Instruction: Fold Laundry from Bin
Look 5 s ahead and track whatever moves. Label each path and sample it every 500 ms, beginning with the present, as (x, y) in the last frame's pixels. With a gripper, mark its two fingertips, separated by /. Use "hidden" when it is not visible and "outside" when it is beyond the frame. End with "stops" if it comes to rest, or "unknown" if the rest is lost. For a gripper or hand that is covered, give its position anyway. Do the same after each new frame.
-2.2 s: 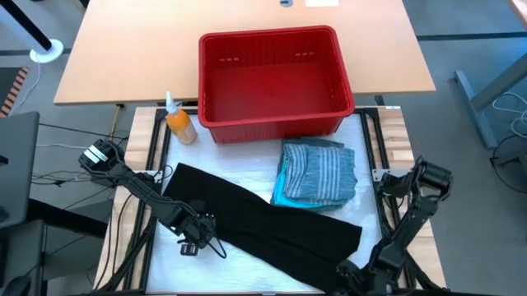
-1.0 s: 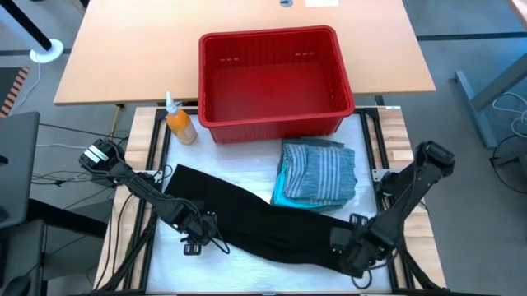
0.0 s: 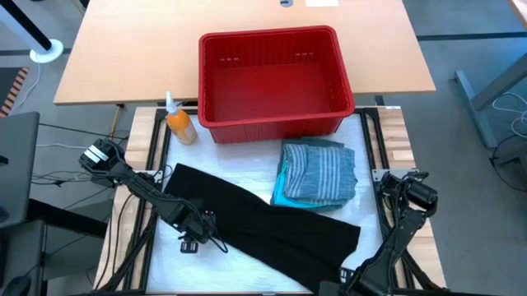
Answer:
robot's left gripper: (196, 225)/(195, 233) (193, 224)/(192, 231) (191, 226)/(190, 234) (191, 226)/(191, 233) (191, 225)/(192, 232) (201, 225)/(201, 231) (234, 229)/(234, 236) (272, 232)/(271, 239) (310, 241)/(309, 249) (321, 255)/(323, 261) (331, 260)/(333, 266)
robot's right gripper: outside outside/(338, 294) (328, 290)/(332, 283) (330, 288)/(330, 287) (344, 266)/(344, 266) (345, 265)/(347, 262) (353, 264)/(361, 255) (352, 240)/(361, 234) (361, 257)/(362, 245) (364, 268)/(355, 257) (359, 280)/(348, 275)

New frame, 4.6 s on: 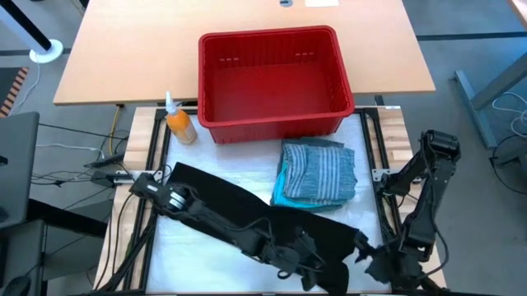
black pants: (268, 229) (268, 229) (265, 225) (267, 224) (273, 229) (282, 234) (292, 243) (303, 250) (295, 246) (282, 242) (271, 237)
robot's left gripper: (325, 258)/(327, 264) (326, 258)/(329, 263) (312, 243)/(316, 248) (312, 243)/(315, 248) (314, 236)/(318, 242) (302, 236)/(306, 241) (295, 250)/(300, 254) (320, 265)/(323, 270) (299, 238)/(303, 245) (252, 198)/(257, 203) (238, 196)/(243, 201)
robot's right gripper: (366, 273)/(356, 263) (357, 282)/(347, 277) (344, 266)/(334, 261) (338, 254)/(330, 248) (340, 261)/(339, 260) (363, 268)/(362, 267) (374, 272)/(372, 271) (368, 262)/(367, 261) (356, 263)/(355, 262) (310, 250)/(309, 249) (269, 235)/(267, 234)

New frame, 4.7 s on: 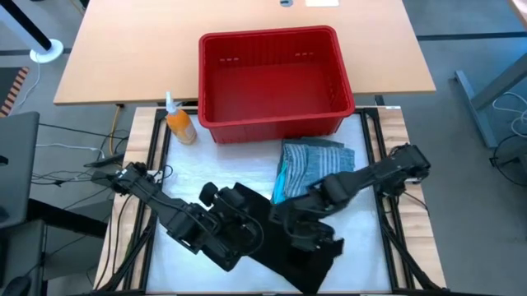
black pants: (276, 239) (268, 235) (260, 231) (259, 230) (259, 230) (259, 230) (259, 230) (259, 230) (259, 230) (257, 227) (254, 224)
robot's left gripper: (244, 198)/(249, 203) (236, 191)/(241, 196) (233, 182)/(238, 188) (233, 176)/(238, 182) (238, 195)/(242, 201) (239, 203)/(242, 208) (239, 204)/(243, 205) (244, 208)/(248, 208) (249, 197)/(249, 197) (245, 184)/(245, 184) (236, 172)/(236, 172)
robot's right gripper: (291, 242)/(289, 242) (257, 225)/(256, 224) (247, 218)/(244, 217) (251, 209)/(241, 202) (334, 231)/(327, 225) (323, 240)/(321, 235) (315, 242)/(313, 236) (312, 237)/(310, 232) (301, 245)/(300, 241) (293, 256)/(293, 255) (303, 256)/(303, 255)

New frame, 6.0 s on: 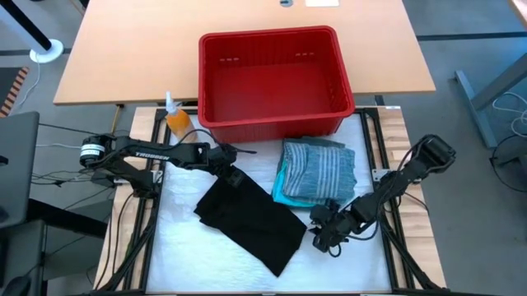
black pants: (251, 220) (251, 220) (251, 220) (251, 220) (248, 217) (244, 215) (243, 215) (241, 217) (238, 222) stops
robot's left gripper: (234, 170)/(237, 172) (228, 174)/(230, 177) (226, 179)/(230, 182) (227, 179)/(235, 184) (235, 182)/(238, 185) (232, 175)/(232, 175) (232, 179)/(232, 179) (231, 180)/(231, 180) (227, 187)/(227, 187) (227, 183)/(229, 185) (233, 196)/(233, 204)
robot's right gripper: (309, 231)/(311, 224) (303, 232)/(305, 227) (302, 228)/(303, 225) (303, 231)/(304, 227) (303, 231)/(304, 227) (303, 231)/(304, 227) (298, 225)/(299, 221) (287, 231)/(289, 223) (289, 244)/(289, 243) (289, 239)/(290, 236) (288, 244)/(290, 232)

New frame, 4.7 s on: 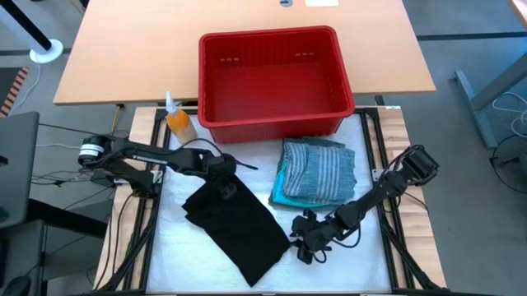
robot's left gripper: (229, 178)/(232, 183) (233, 226)/(231, 234) (246, 258)/(245, 267) (243, 264)/(240, 273) (238, 265)/(236, 273) (232, 250)/(232, 257) (246, 257)/(247, 263) (256, 273)/(255, 278) (252, 276)/(252, 276) (252, 265)/(252, 265) (244, 267)/(244, 267)
robot's right gripper: (288, 245)/(290, 236) (289, 243)/(290, 233) (283, 242)/(284, 231) (281, 242)/(283, 232) (276, 239)/(278, 233) (274, 231)/(274, 230) (271, 228)/(271, 228) (277, 231)/(278, 231) (278, 229)/(278, 229) (278, 229)/(278, 228) (283, 225)/(283, 225)

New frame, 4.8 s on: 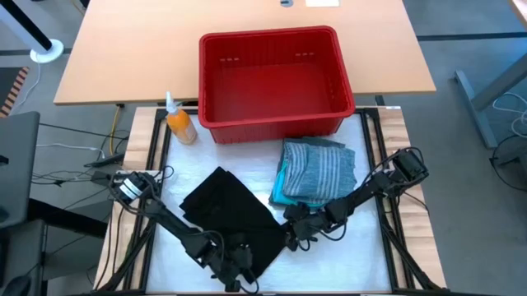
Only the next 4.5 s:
black pants: (235, 221) (236, 221) (232, 212) (230, 206) (230, 206) (232, 209) (239, 216) (254, 230) stops
robot's left gripper: (246, 266)/(246, 266) (241, 268)/(241, 268) (230, 256)/(230, 256) (229, 250)/(229, 250) (228, 203)/(228, 203) (228, 187)/(228, 187) (223, 178)/(223, 178) (234, 175)/(234, 175) (242, 186)/(243, 187) (242, 186)/(246, 191)
robot's right gripper: (280, 227)/(280, 227) (283, 224)/(283, 223) (279, 229)/(280, 226) (269, 239)/(271, 229) (259, 254)/(261, 244) (233, 254)/(235, 245) (255, 267)/(257, 261) (285, 271)/(285, 265) (294, 269)/(296, 263) (288, 271)/(290, 265)

